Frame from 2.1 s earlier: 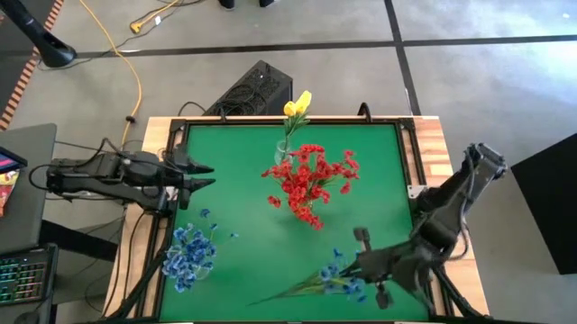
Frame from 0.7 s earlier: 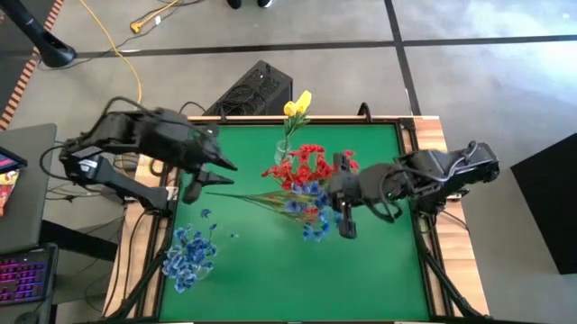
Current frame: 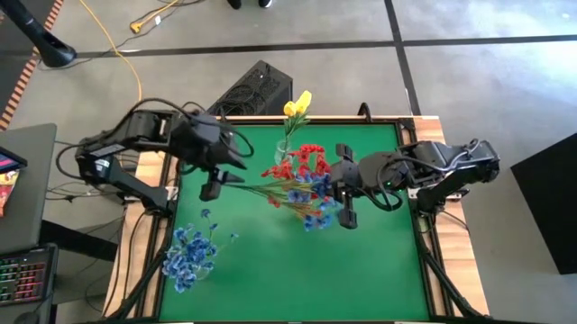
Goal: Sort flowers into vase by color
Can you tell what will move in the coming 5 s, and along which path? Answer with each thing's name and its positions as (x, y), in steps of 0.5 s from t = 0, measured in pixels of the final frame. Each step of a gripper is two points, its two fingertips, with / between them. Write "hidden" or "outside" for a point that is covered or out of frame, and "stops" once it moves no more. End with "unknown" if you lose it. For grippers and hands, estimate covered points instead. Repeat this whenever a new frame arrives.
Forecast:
blue flower bunch with green stems: (290, 195) (291, 195) (292, 195) (293, 195) (294, 195) (293, 193) (279, 185) (219, 160) (135, 173) (101, 198) (98, 228)
robot's left gripper: (246, 171)/(244, 182) (242, 180)/(239, 190) (243, 184)/(241, 194) (240, 185)/(238, 193) (238, 188)/(237, 191) (239, 188)/(239, 188) (236, 180)/(236, 180) (191, 160)/(191, 160) (166, 180)/(166, 180) (153, 225)/(153, 225) (152, 239)/(152, 239)
robot's right gripper: (311, 192)/(311, 192) (311, 192)/(311, 191) (310, 191)/(310, 191) (311, 191)/(311, 191) (313, 192)/(313, 192) (309, 192)/(309, 189) (305, 195)/(306, 176) (317, 191)/(316, 169) (305, 236)/(302, 214) (283, 286)/(282, 264) (271, 297)/(272, 276)

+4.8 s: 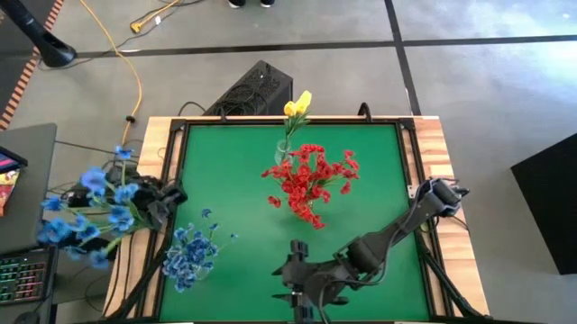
blue flower bunch with green stems: (101, 218) (93, 243) (96, 267) (109, 285) (118, 291) (139, 295) (149, 297) (156, 296) (165, 295) (170, 293) (174, 291)
robot's left gripper: (155, 232)/(155, 232) (154, 250)/(154, 250) (149, 269)/(149, 269) (162, 277)/(162, 277) (172, 282)/(172, 282) (179, 281)/(179, 281) (180, 278)/(180, 278) (182, 277)/(182, 277) (185, 276)/(185, 276) stops
robot's right gripper: (274, 296)/(274, 274) (266, 295)/(269, 274) (262, 285)/(266, 265) (259, 277)/(264, 258) (258, 276)/(263, 257) (258, 276)/(263, 257) (258, 276)/(263, 257) (257, 273)/(262, 254) (243, 289)/(243, 265) (209, 280)/(206, 256) (199, 266)/(196, 243)

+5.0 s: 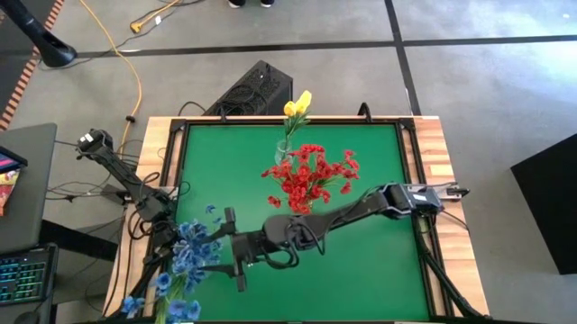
blue flower bunch with green stems: (174, 291) (175, 288) (177, 285) (192, 285) (216, 285) (222, 283) (221, 281) (219, 276) (216, 262) (213, 246) (214, 245)
glass vase with small blue flowers: (196, 251) (197, 249) (197, 248) (198, 245) (198, 242) (196, 242) (195, 242) (194, 242) (192, 239) (189, 237) (188, 236)
robot's left gripper: (188, 274)/(188, 274) (190, 272)/(190, 272) (190, 272)/(190, 272) (195, 269)/(192, 271) (197, 267)/(189, 273) (189, 273)/(179, 278) (181, 279)/(170, 283) (183, 241)/(176, 249) (162, 230)/(154, 237) (154, 204)/(144, 214) (178, 262)/(167, 270)
robot's right gripper: (199, 266)/(196, 243) (198, 264)/(195, 240) (197, 258)/(196, 246) (197, 252)/(197, 252) (196, 247)/(196, 247) (196, 247)/(196, 247) (196, 241)/(196, 241) (195, 236)/(195, 236) (194, 222)/(194, 222) (193, 213)/(194, 212) (194, 213)/(194, 213)

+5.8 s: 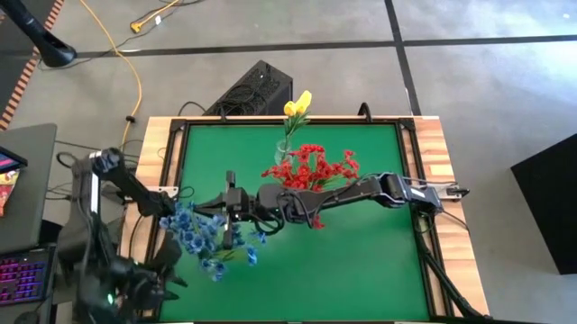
blue flower bunch with green stems: (215, 244) (218, 246) (221, 249) (223, 250) (225, 251) (220, 260) (206, 278) (201, 279) (203, 271) (204, 260) (202, 261)
robot's left gripper: (186, 286)/(179, 296) (199, 274)/(198, 285) (209, 257)/(212, 267) (212, 254)/(215, 262) (213, 258)/(214, 258) (212, 259)/(212, 259) (199, 266)/(199, 266) (190, 273)/(190, 273) (192, 270)/(192, 270) (198, 259)/(198, 259) (195, 259)/(195, 259)
robot's right gripper: (194, 208)/(194, 207) (194, 208)/(194, 207) (194, 213)/(194, 213) (194, 215)/(194, 214) (194, 218)/(194, 216) (196, 231)/(197, 216) (211, 231)/(211, 211) (215, 231)/(215, 210) stops

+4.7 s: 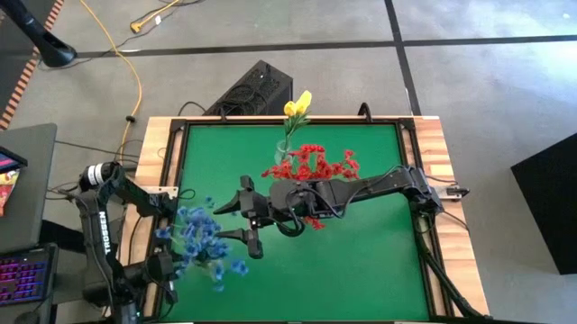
blue flower bunch with green stems: (205, 257) (201, 263) (195, 272) (182, 281) stops
glass vase with small blue flowers: (196, 238) (195, 240) (197, 242) (203, 249) stops
robot's left gripper: (198, 257)/(198, 257) (193, 259)/(193, 259) (190, 258)/(191, 266) (178, 256)/(178, 266) (166, 249)/(165, 260) (177, 216)/(175, 226) (179, 159)/(179, 165) (176, 141)/(177, 142) (189, 166)/(189, 166) (198, 174)/(198, 174) (216, 169)/(216, 169)
robot's right gripper: (217, 234)/(216, 213) (217, 234)/(216, 213) (216, 234)/(216, 213) (217, 234)/(216, 214) (217, 235)/(217, 214) (245, 225)/(245, 206) (272, 205)/(272, 185) (307, 166)/(308, 146) (353, 154)/(357, 137) (369, 167)/(373, 154) (360, 176)/(365, 164)

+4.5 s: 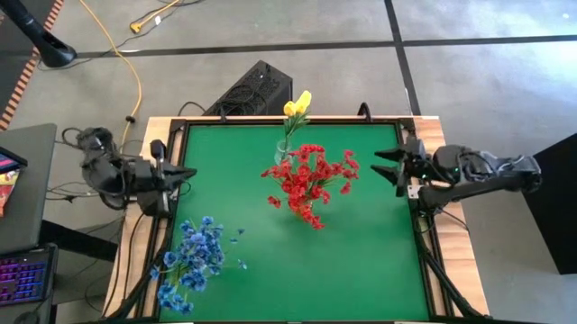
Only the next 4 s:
robot's left gripper: (198, 174)/(198, 174) (216, 168)/(216, 168) (216, 174)/(216, 174) (221, 182)/(221, 182) (222, 188)/(222, 188) stops
robot's right gripper: (369, 168)/(373, 155) (360, 177)/(364, 165) (355, 184)/(357, 178) (355, 187)/(355, 186) stops

